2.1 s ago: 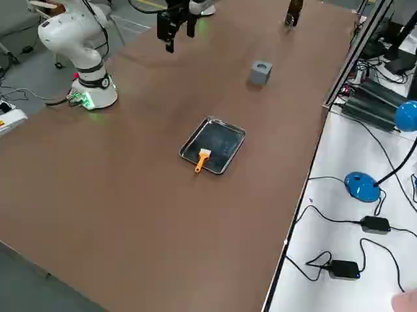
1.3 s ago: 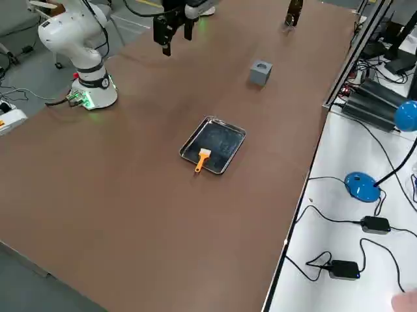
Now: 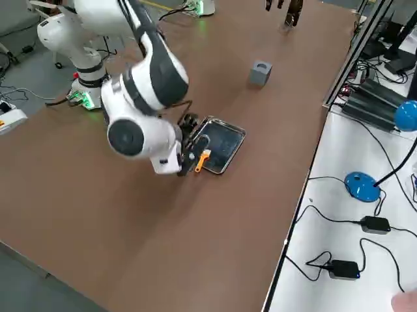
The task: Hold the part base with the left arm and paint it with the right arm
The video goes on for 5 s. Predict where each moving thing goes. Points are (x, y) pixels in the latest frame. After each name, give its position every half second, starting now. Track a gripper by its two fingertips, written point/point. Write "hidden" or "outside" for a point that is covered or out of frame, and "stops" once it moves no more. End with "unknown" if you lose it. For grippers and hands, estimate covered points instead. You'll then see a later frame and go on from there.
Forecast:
robot's left gripper: (268, 9)/(279, 7) (261, 36)/(267, 35) (266, 48)/(266, 48) (271, 54)/(271, 54) (271, 57)/(272, 57) (267, 59)/(267, 59) stops
robot's right gripper: (182, 147)/(197, 125) (196, 166)/(208, 147) (199, 177)/(208, 158) (197, 177)/(201, 157) (198, 174)/(201, 155) (199, 169)/(201, 158) (200, 164)/(200, 162) (200, 159)/(200, 158) (205, 163)/(205, 162) (218, 151)/(218, 150) (210, 153)/(210, 152)

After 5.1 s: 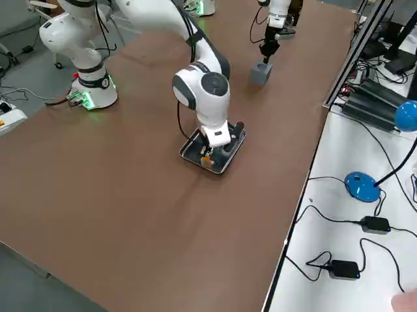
orange-handled paint brush: (207, 159) (217, 140) (228, 122) (220, 137) hidden hidden hidden hidden hidden hidden hidden
robot's right gripper: (209, 153)/(209, 152) (221, 137)/(222, 136) (232, 117)/(232, 117) (223, 133)/(224, 132) (210, 151)/(211, 150) (227, 132)/(227, 131) (251, 107)/(251, 106) (264, 97)/(264, 96) (265, 91)/(264, 90) (263, 85)/(262, 85) (261, 83)/(260, 82)

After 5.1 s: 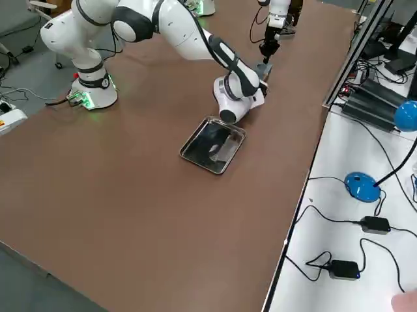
orange-handled paint brush: hidden hidden hidden (244, 77) hidden hidden hidden hidden hidden (212, 162) (209, 162)
robot's left gripper: (265, 61)/(266, 61) (265, 61)/(266, 61) (265, 61)/(266, 61) (265, 61)/(266, 61) (265, 61)/(266, 61) (265, 61)/(266, 61) (265, 61)/(266, 61) (265, 61)/(266, 61) (265, 61)/(266, 61) (265, 61)/(266, 61) (268, 49)/(276, 47)
robot's right gripper: (260, 83)/(259, 83) (254, 86)/(253, 86) (244, 81)/(243, 81) (242, 81)/(241, 81) (248, 84)/(247, 83) (256, 81)/(256, 80) (268, 81)/(267, 80) (270, 98)/(269, 97) (247, 119)/(247, 118) (216, 147)/(216, 146) (202, 158)/(202, 157)

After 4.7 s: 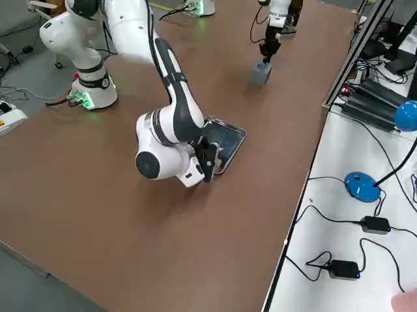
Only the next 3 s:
orange-handled paint brush: (212, 162) (206, 161) (201, 160) stops
robot's left gripper: (265, 61)/(268, 61) (272, 34)/(283, 32) outside outside outside outside outside
robot's right gripper: (209, 152)/(210, 151) (199, 160)/(199, 159) (195, 164)/(196, 161) (195, 169)/(197, 163) (194, 173)/(197, 161) (184, 180)/(191, 157) (182, 141)/(194, 117)

